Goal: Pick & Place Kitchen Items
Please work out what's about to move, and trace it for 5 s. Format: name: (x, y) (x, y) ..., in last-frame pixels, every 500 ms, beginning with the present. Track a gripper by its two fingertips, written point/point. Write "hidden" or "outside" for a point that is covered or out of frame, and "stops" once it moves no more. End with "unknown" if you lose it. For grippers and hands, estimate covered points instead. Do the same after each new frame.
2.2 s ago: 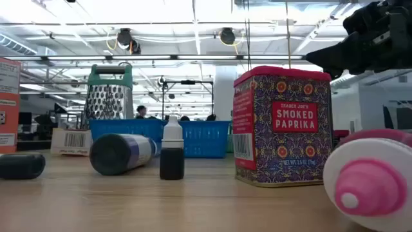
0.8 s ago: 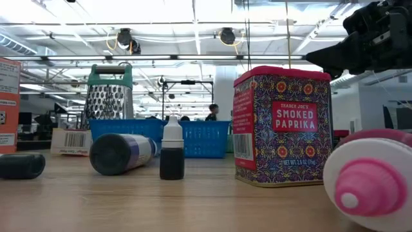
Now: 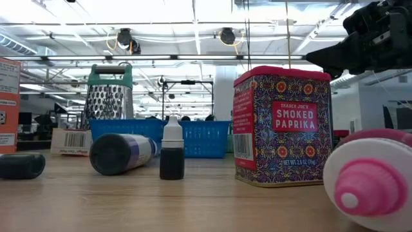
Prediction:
robot's right gripper: (308, 61)/(307, 61) (307, 52)/(307, 52) (307, 40)/(307, 40) (308, 28)/(307, 29) (312, 9)/(312, 9) outside (284, 1)/(284, 2) (284, 65)/(284, 66) (290, 84)/(291, 87) (289, 83)/(292, 90) (290, 96)/(296, 99)

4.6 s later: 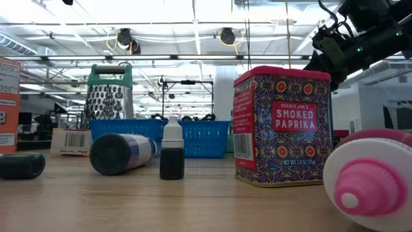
spice jar with yellow lid: hidden hidden hidden hidden hidden hidden hidden (278, 63) (271, 59) (267, 68) (266, 76)
robot's right gripper: (290, 85)/(294, 92) (290, 98)/(297, 100) (288, 112)/(296, 113) (277, 119)/(285, 118) (276, 125)/(283, 123) (275, 122)/(282, 122) (272, 89)/(277, 93) (271, 47)/(272, 56) (264, 51)/(265, 62) (260, 61)/(259, 73) (260, 70)/(259, 81)

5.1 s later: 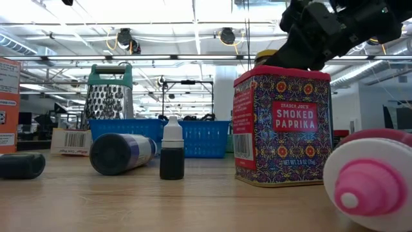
robot's right gripper: (259, 73)/(259, 83) (255, 98)/(256, 104) (253, 107)/(256, 112) (251, 83)/(252, 90) (247, 67)/(253, 75) (246, 86)/(254, 90) (245, 98)/(253, 101) (240, 111)/(248, 114) (238, 110)/(246, 114) (233, 118)/(241, 122) (228, 122)/(235, 125)

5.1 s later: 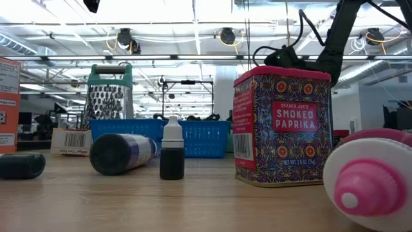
robot's right gripper: (228, 122)/(235, 125) (229, 123)/(235, 125) (235, 94)/(240, 98) (241, 71)/(244, 78) (245, 72)/(247, 79) (244, 79)/(246, 85) (241, 94)/(243, 99) (242, 96)/(244, 101) (239, 79)/(240, 85) (245, 38)/(240, 51) (288, 10)/(270, 33)

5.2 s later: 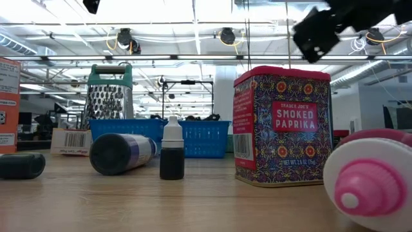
robot's right gripper: outside/(299, 29) outside/(411, 63) outside outside outside (402, 125)/(386, 131) outside/(397, 151) (410, 151)/(392, 152) (408, 162)/(392, 164) (404, 164)/(397, 164) (362, 118)/(357, 120)

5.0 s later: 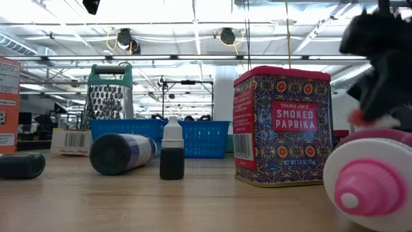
small white bottle with red cap: (374, 120) (309, 61) (249, 48) (211, 63) (203, 96) (202, 100) hidden hidden hidden hidden hidden
robot's left gripper: outside outside outside outside (135, 3)/(135, 2) stops
robot's right gripper: (362, 118)/(357, 120) (295, 51)/(293, 55) (240, 45)/(239, 49) (201, 62)/(201, 65) (197, 98)/(198, 100) (196, 98)/(198, 101) (193, 91)/(195, 96) (193, 56)/(192, 63) (224, 11)/(216, 23) outside (386, 14)/(351, 40)

